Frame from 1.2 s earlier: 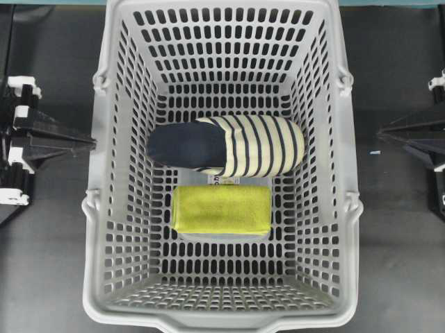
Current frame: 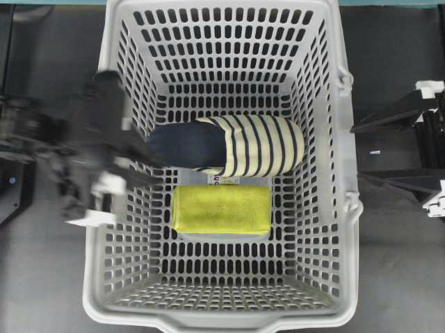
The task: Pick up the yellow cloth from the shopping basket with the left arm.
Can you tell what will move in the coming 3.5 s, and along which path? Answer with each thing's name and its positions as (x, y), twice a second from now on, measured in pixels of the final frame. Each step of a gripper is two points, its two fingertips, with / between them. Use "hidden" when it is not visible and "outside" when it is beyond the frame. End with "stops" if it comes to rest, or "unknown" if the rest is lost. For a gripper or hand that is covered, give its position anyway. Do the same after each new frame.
yellow cloth: (221, 210) (221, 210) (221, 210) (218, 213) (217, 209) (222, 197) (226, 183) (228, 177)
robot's left gripper: (177, 162)/(174, 185) (240, 181)/(233, 236) (236, 199)/(230, 246) (231, 214)/(230, 226) (241, 206)/(239, 220) (249, 188)/(247, 205) (251, 172)/(250, 189) (252, 169)/(251, 186)
robot's right gripper: (368, 199)/(361, 142) (369, 199)/(361, 141) (368, 196)/(361, 139) (371, 196)/(364, 139) (382, 193)/(374, 136) stops

